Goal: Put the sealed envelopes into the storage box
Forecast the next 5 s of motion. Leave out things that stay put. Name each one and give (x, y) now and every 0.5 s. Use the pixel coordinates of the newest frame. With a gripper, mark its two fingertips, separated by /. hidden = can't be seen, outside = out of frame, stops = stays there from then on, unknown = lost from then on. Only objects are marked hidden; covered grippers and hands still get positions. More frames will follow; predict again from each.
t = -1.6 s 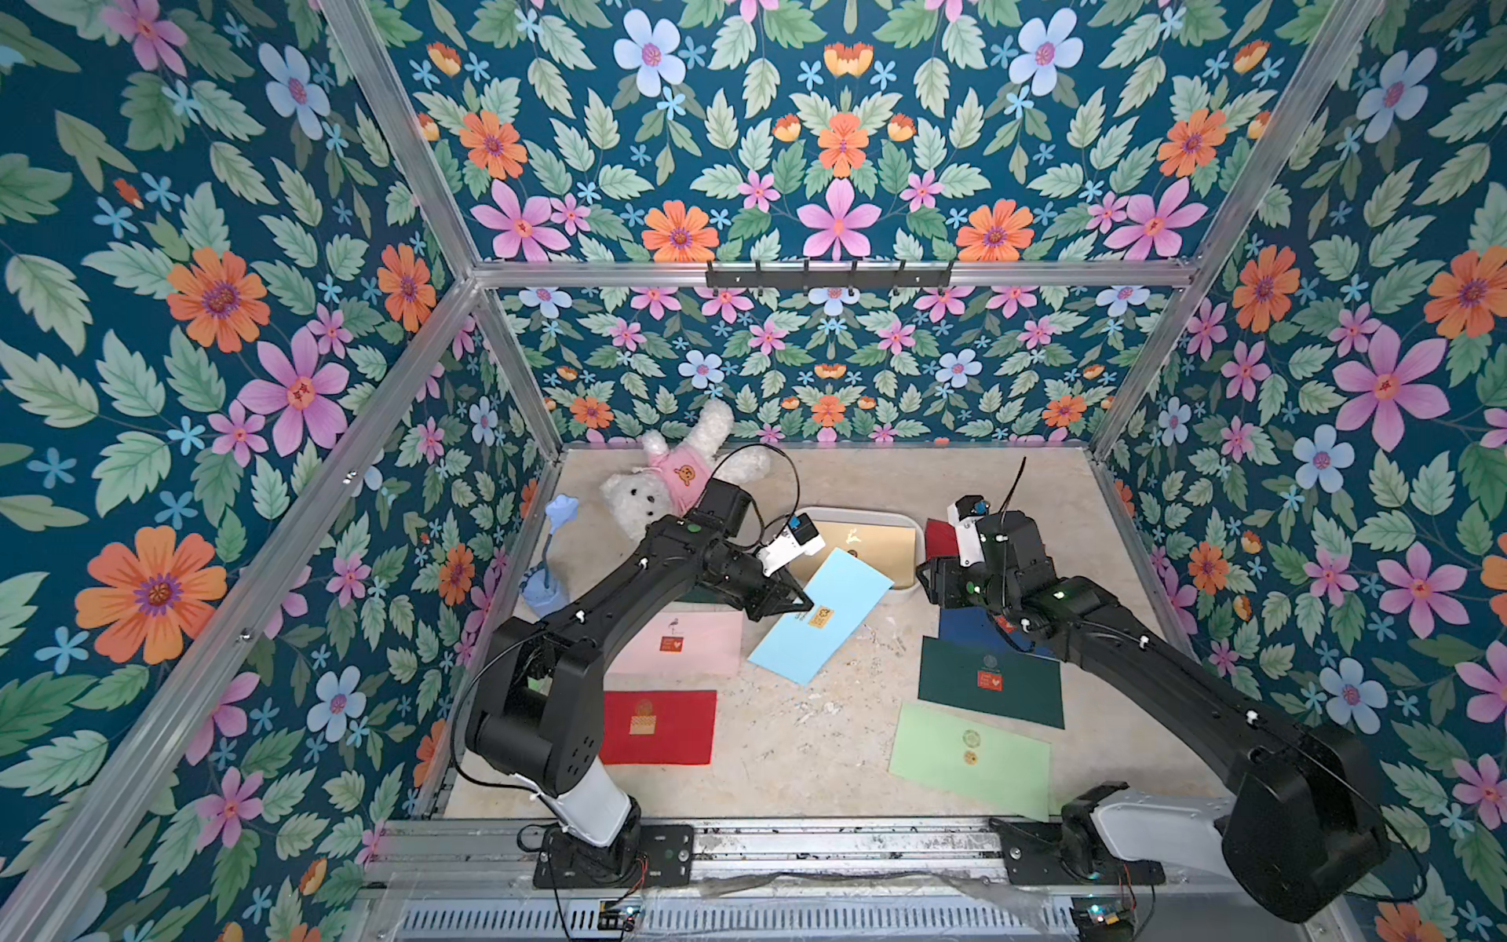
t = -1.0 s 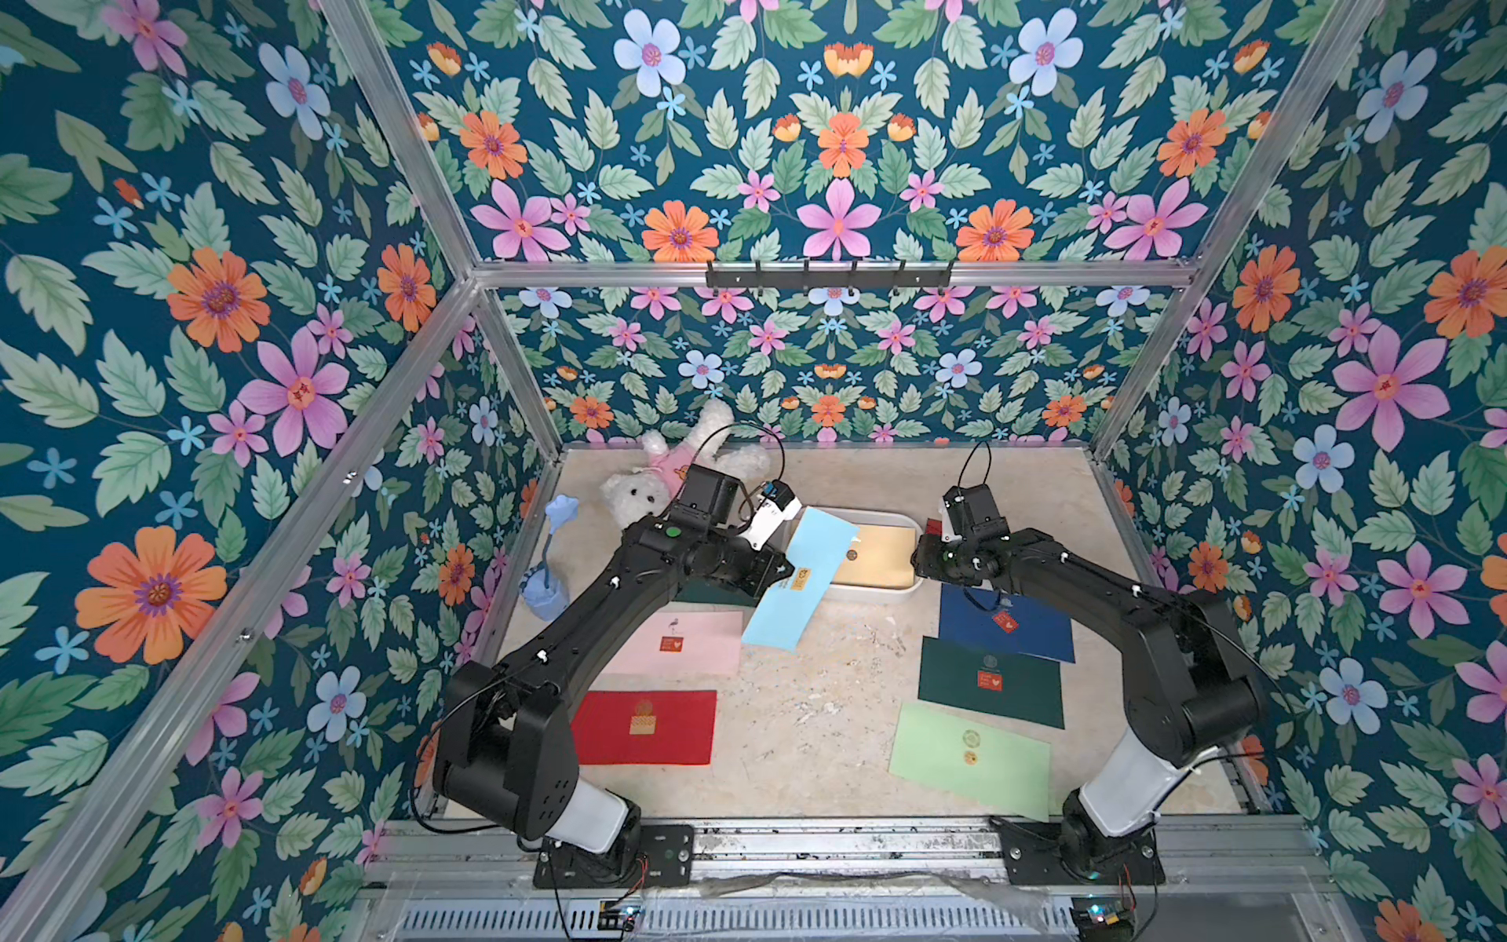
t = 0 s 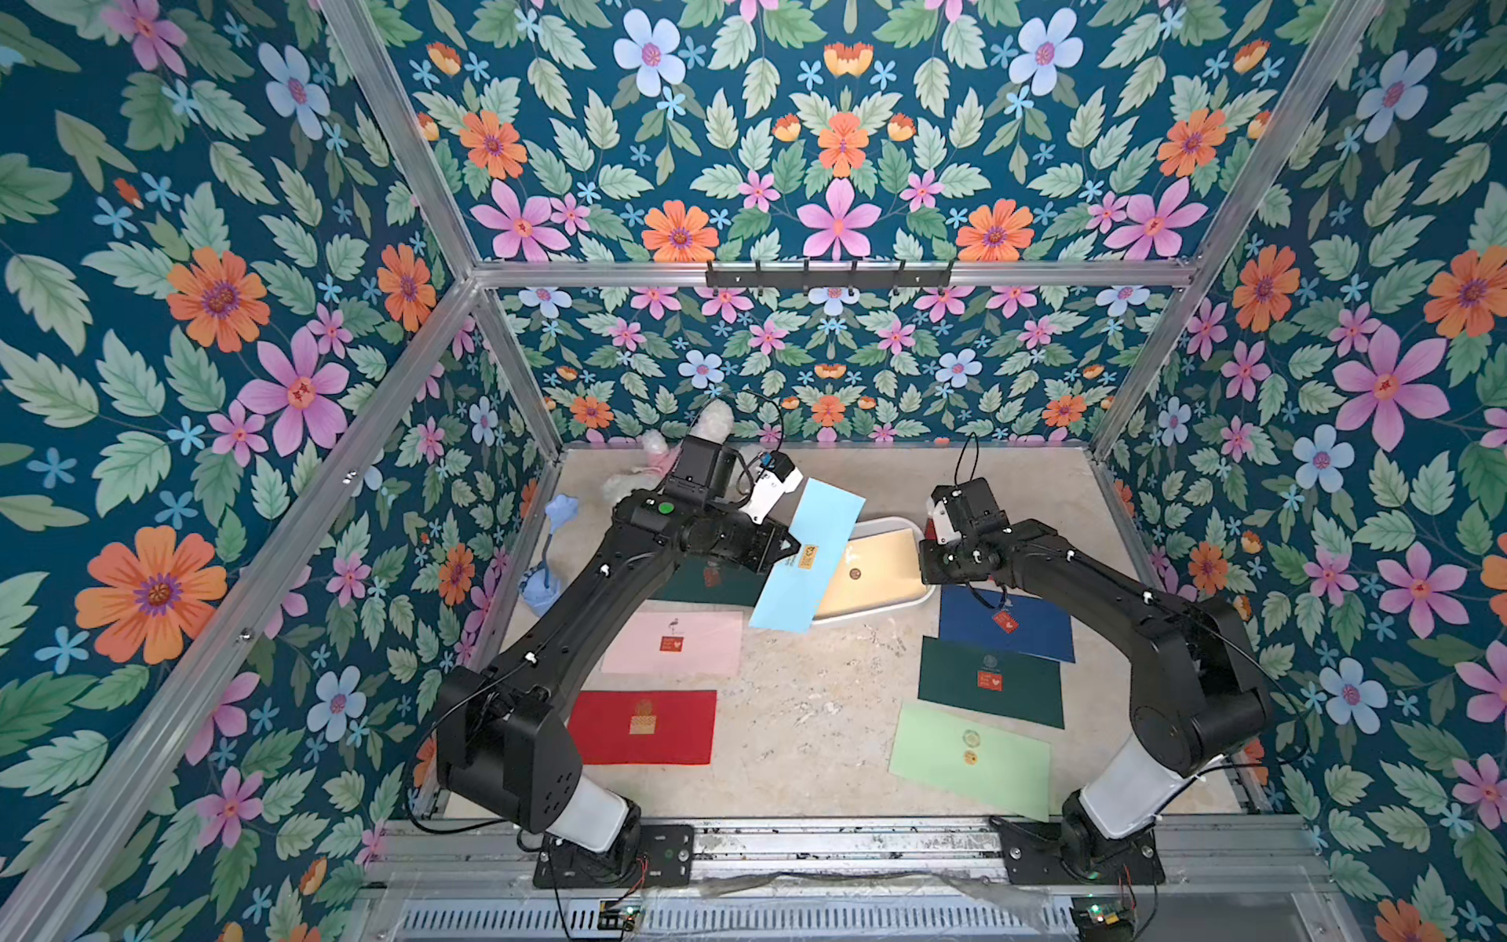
light blue envelope: (808, 556) (811, 597) (813, 624) (815, 629) (817, 634) (819, 638) (821, 641) (827, 625) (837, 595) (840, 569) (843, 555)
white storage box: (859, 572) (843, 613) (832, 640) (829, 644) (828, 645) (827, 645) (825, 645) (829, 626) (837, 593) (840, 567) (843, 552)
pale yellow envelope: (857, 572) (842, 613) (832, 640) (829, 644) (829, 645) hidden hidden hidden hidden hidden hidden
robot's left gripper: (800, 544)/(801, 544) (806, 585)/(807, 586) (808, 599)/(809, 600) (818, 616)/(818, 617) (815, 611)/(816, 612) (823, 618)/(824, 619) (823, 609)/(831, 620) (804, 551)/(817, 564) (733, 467)/(785, 488) (672, 453)/(733, 456) (661, 529)/(720, 528)
robot's right gripper: (924, 566)/(927, 565) (904, 594)/(908, 593) (892, 605)/(895, 603) (892, 604)/(896, 602) (896, 609)/(900, 607) (896, 606)/(899, 603) (889, 604)/(892, 602) (887, 608)/(891, 606) (904, 583)/(908, 582) (906, 573)/(910, 573) (913, 563)/(917, 563)

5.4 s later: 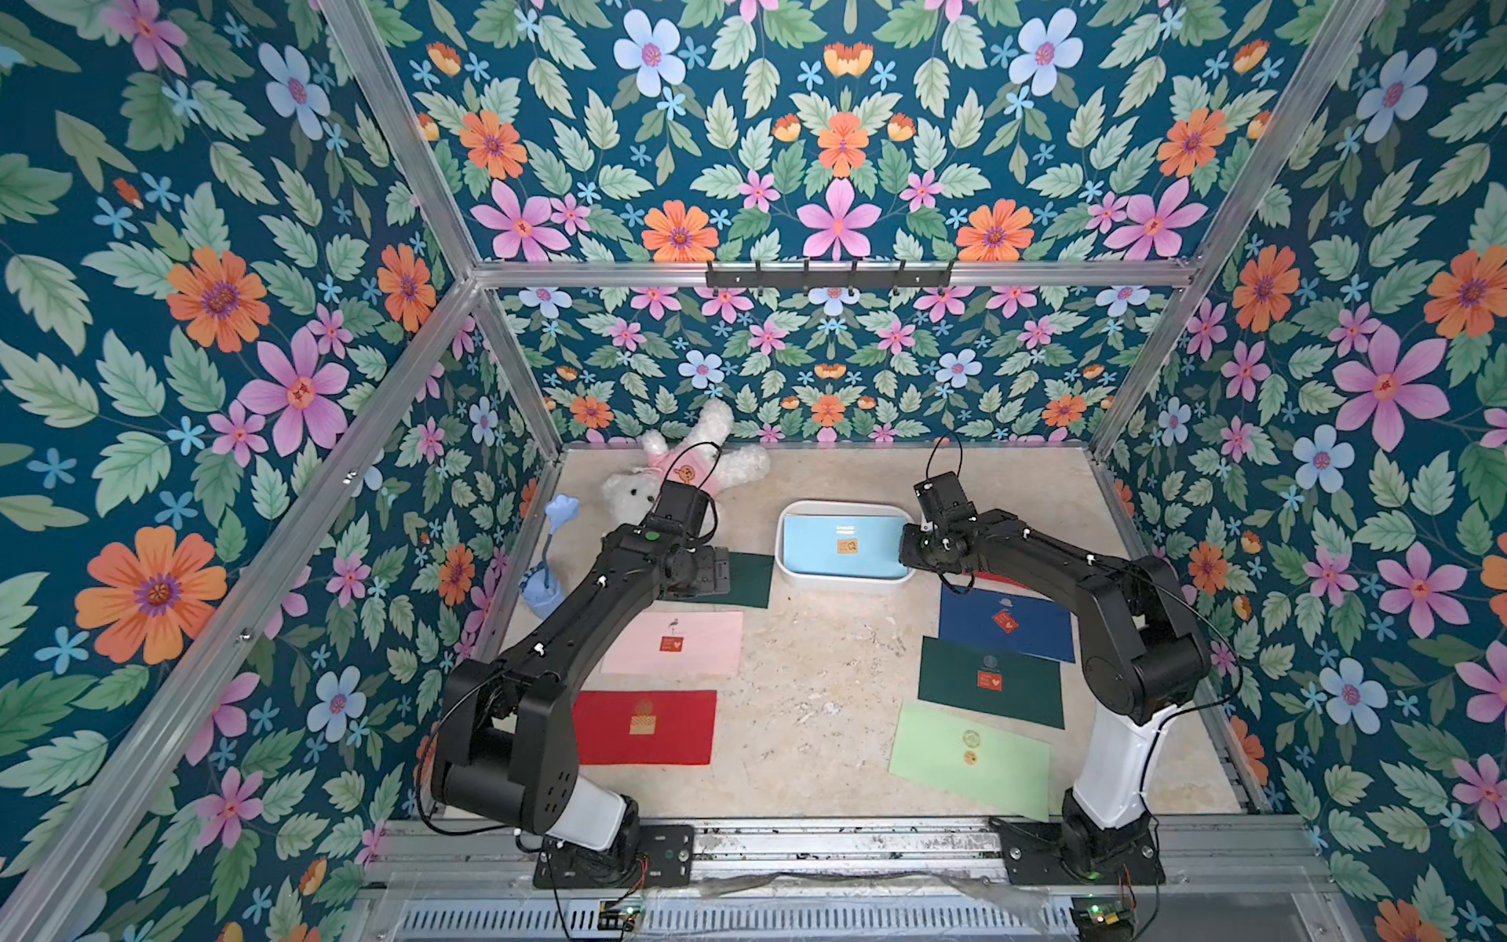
pink envelope: (673, 643) (673, 643) (676, 643) (728, 655) (772, 659) (808, 661) (808, 659) (807, 657) (806, 656) (808, 650) (819, 640)
robot's left gripper: (660, 576)/(718, 571) (661, 632)/(712, 627) (686, 644)/(733, 642) (733, 660)/(781, 659) (764, 654)/(811, 649) (811, 640)/(859, 627) (749, 646)/(797, 637) (738, 667)/(783, 661) (737, 670)/(782, 665) (740, 664)/(788, 657) (760, 592)/(806, 610)
robot's right gripper: (908, 552)/(918, 554) (911, 545)/(938, 549) (903, 581)/(930, 584) (914, 584)/(942, 589) (909, 614)/(935, 620) (876, 635)/(900, 641) (873, 664)/(896, 671) (866, 674)/(885, 681) (869, 670)/(876, 674) (875, 659)/(876, 660) (889, 632)/(890, 632)

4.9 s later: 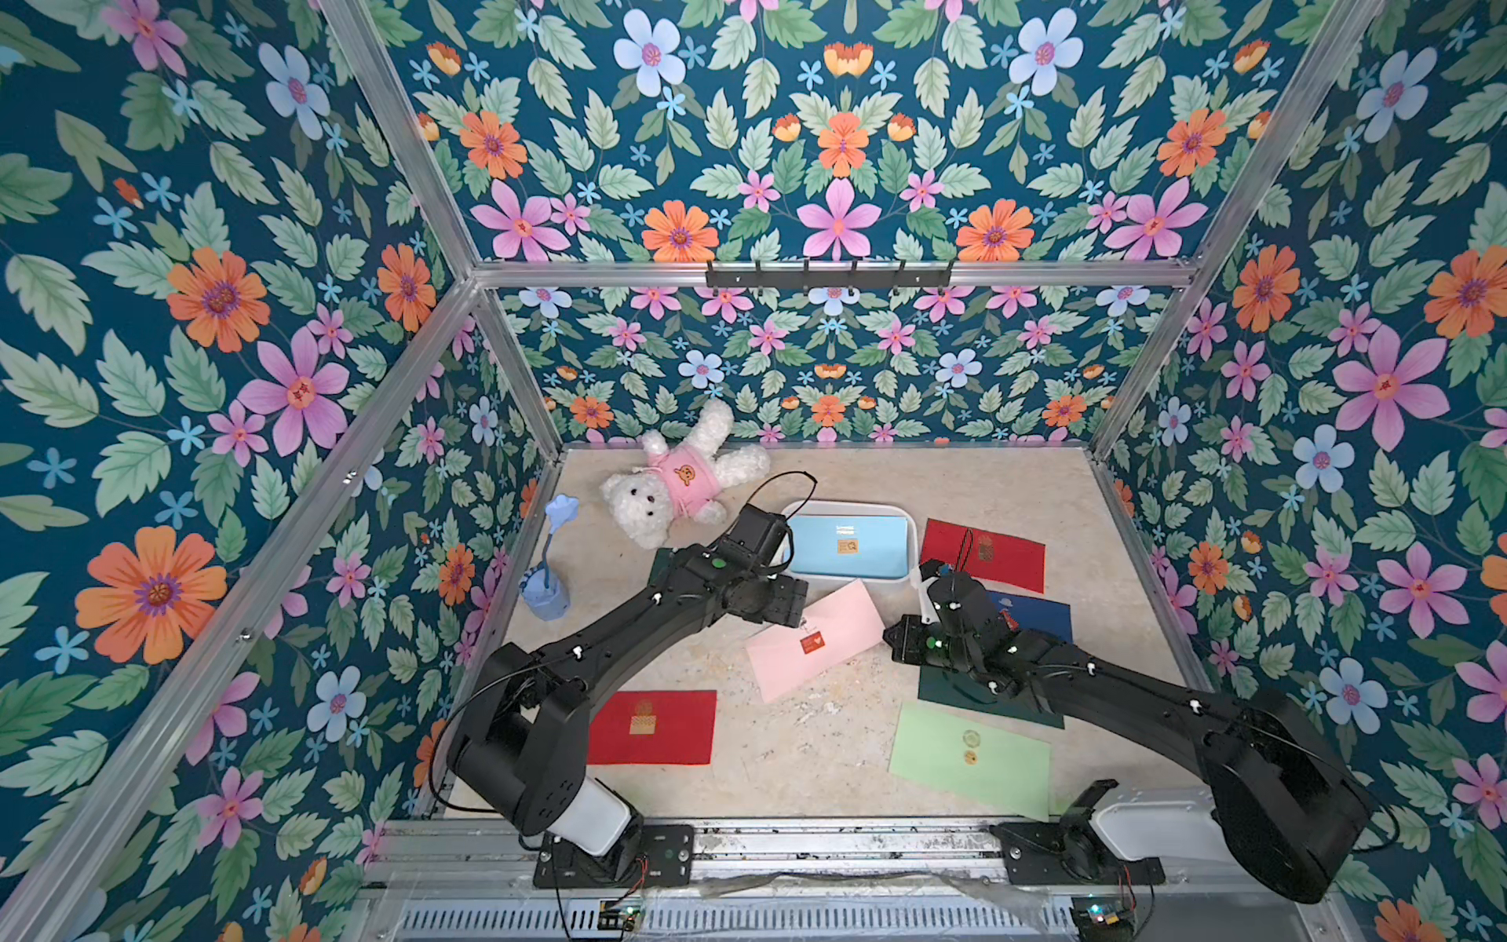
light blue envelope: (845, 546) (845, 546) (845, 546) (845, 546) (845, 546) (845, 546) (845, 546) (846, 550) (842, 573) (832, 610) (829, 630)
pink envelope: (815, 641) (828, 638) (829, 638) (823, 638) (821, 635) (813, 621) (795, 587) (781, 556) (786, 563) (803, 592) (816, 623)
white storage box: (845, 544) (845, 544) (845, 544) (845, 544) (845, 544) (845, 544) (845, 544) (846, 547) (843, 573) (834, 612) (831, 630)
robot's left gripper: (756, 592)/(804, 604) (777, 592)/(807, 618) (796, 588)/(817, 620) (813, 598)/(824, 619) (818, 610)/(819, 612) (813, 599)/(813, 600) (790, 567)/(791, 567) (775, 536)/(776, 536) (784, 534)/(785, 535) (800, 559)/(800, 559) (819, 593)/(820, 594)
robot's right gripper: (885, 635)/(886, 635) (894, 619)/(895, 619) (891, 616)/(892, 615) (883, 610)/(884, 609) (891, 601)/(892, 600) (917, 586)/(941, 582) (910, 546)/(931, 548) (915, 558)/(924, 559) (920, 556)/(923, 557) (903, 589)/(907, 587) (897, 593)/(901, 591)

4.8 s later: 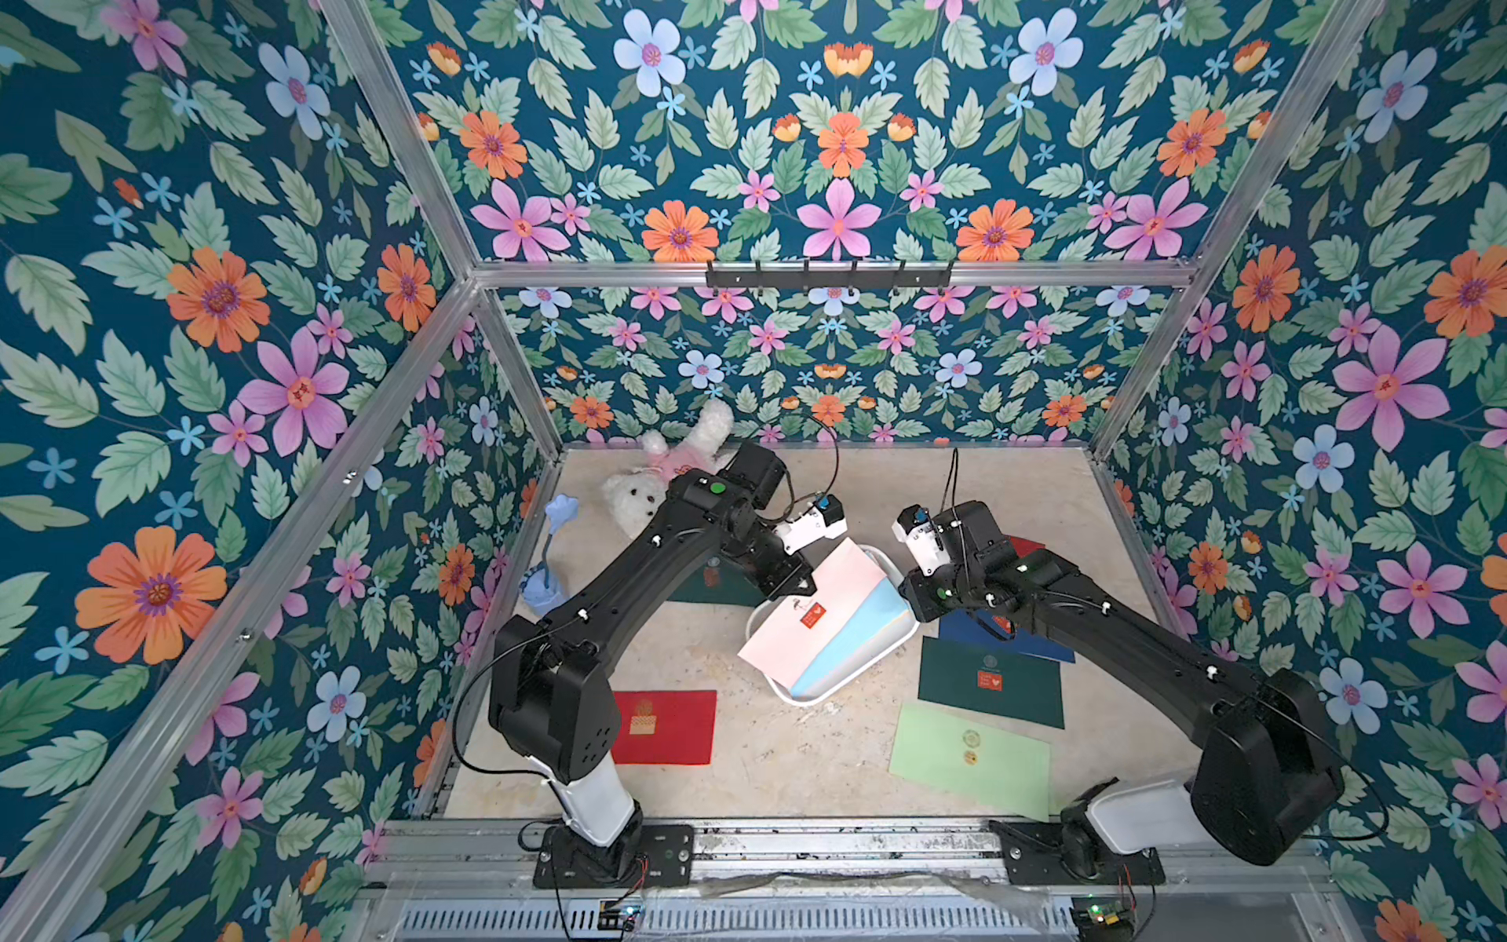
pink envelope: (812, 615) (820, 634) (827, 641) (828, 636) (830, 619) (833, 596) (835, 572) stops
red envelope: (640, 725) (640, 725) (640, 725) (640, 725) (640, 725) (640, 725) (640, 725) (640, 725) (646, 724) (689, 707) (783, 668)
white storage box: (831, 624) (831, 638) (829, 643) (831, 636) (832, 619) (834, 596) (835, 572) stops
robot's left gripper: (815, 586)/(816, 587) (825, 605)/(825, 606) (833, 616)/(834, 617) (816, 566)/(827, 581) (730, 535)/(758, 545) (685, 559)/(715, 556) (670, 624)/(703, 615) (671, 703)/(708, 690) (681, 733)/(718, 721) (726, 716)/(761, 706) (814, 640)/(849, 630)
robot's right gripper: (900, 590)/(904, 588) (897, 597)/(900, 595) (895, 601)/(899, 599) (894, 608)/(897, 606) (914, 574)/(918, 574) (911, 559)/(915, 559) (899, 555)/(915, 556) (904, 555)/(926, 557) (906, 564)/(929, 565) (913, 577)/(937, 579) (908, 589)/(932, 591)

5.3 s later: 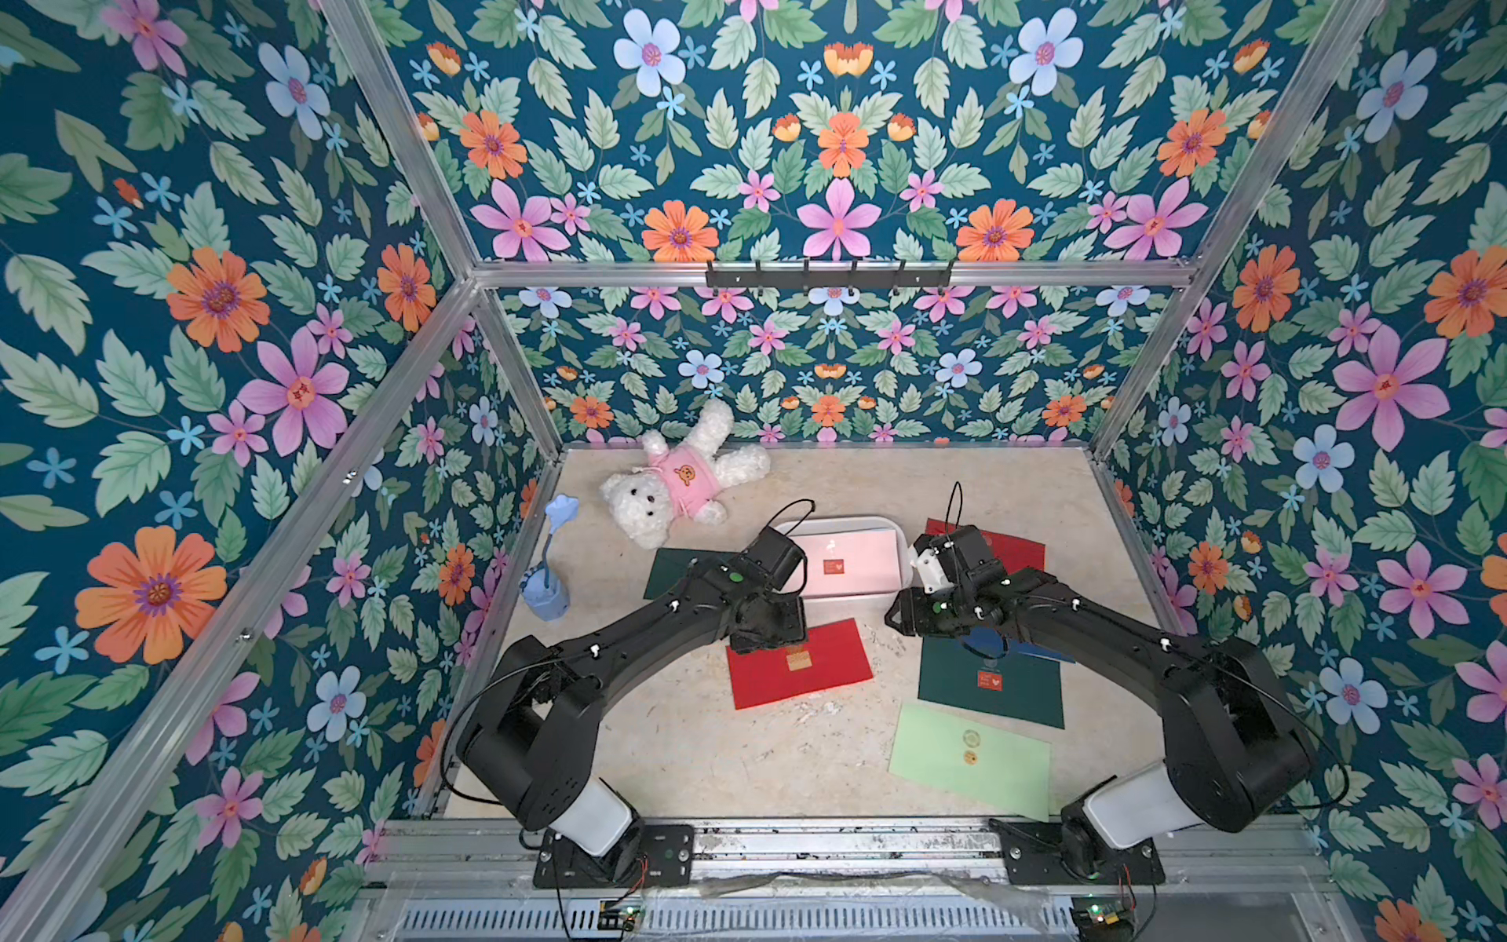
red envelope: (798, 662) (798, 662) (798, 662) (802, 660) (809, 654) (815, 643) (806, 641) (793, 644) (789, 639) (786, 623) (783, 603)
robot's left gripper: (770, 638)/(806, 631) (754, 642)/(785, 640) (752, 659)/(781, 656) (754, 663)/(781, 659) (759, 648)/(789, 645) (777, 594)/(806, 609) (785, 595)/(806, 622) (796, 617)/(809, 637) (804, 625)/(805, 626) (797, 592)/(798, 593) (793, 576)/(794, 576)
robot's right gripper: (886, 619)/(910, 621) (866, 667)/(889, 671) (857, 671)/(878, 678) (849, 663)/(866, 670) (862, 660)/(864, 660) (865, 640)/(866, 640) (859, 636)/(859, 635) (847, 632)/(847, 631) (860, 606)/(877, 596) (905, 559)/(930, 561) (904, 560)/(923, 562)

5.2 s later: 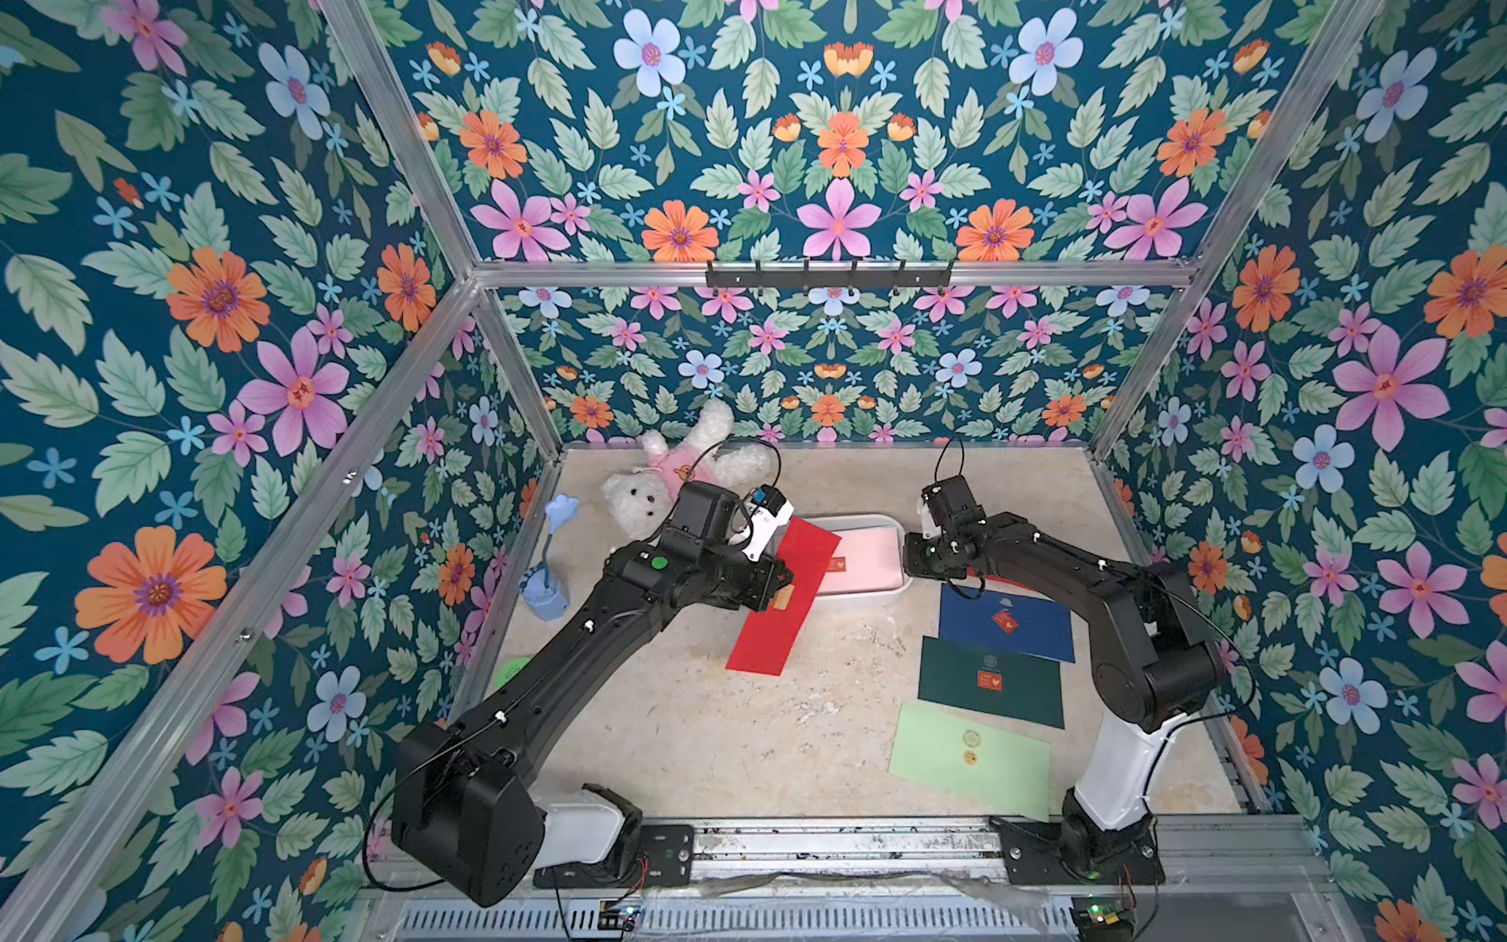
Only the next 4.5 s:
pink envelope: (836, 563) (840, 578) (834, 618) (823, 656) (815, 672) (814, 669) (812, 669) hidden hidden hidden
red envelope: (782, 596) (791, 584) (797, 604) (793, 636) (794, 645) (801, 658) (808, 667) (810, 668) (831, 626) (846, 579)
white storage box: (836, 563) (842, 577) (836, 618) (825, 656) (816, 673) (814, 671) (812, 669) (812, 671) (832, 626) (846, 577)
robot's left gripper: (793, 574)/(794, 574) (803, 561)/(804, 562) (815, 574)/(816, 575) (809, 619)/(810, 620) (808, 627)/(809, 628) (819, 635)/(820, 636) (828, 642)/(829, 643) (821, 605)/(833, 617) (769, 563)/(790, 576) (694, 556)/(722, 557)
robot's right gripper: (907, 563)/(916, 564) (919, 562)/(922, 562) (898, 596)/(901, 594) (885, 616)/(888, 614) (882, 625)/(885, 623) (880, 619)/(883, 617) (877, 616)/(880, 614) (877, 621)/(880, 619) (895, 605)/(898, 604) (917, 572)/(920, 572)

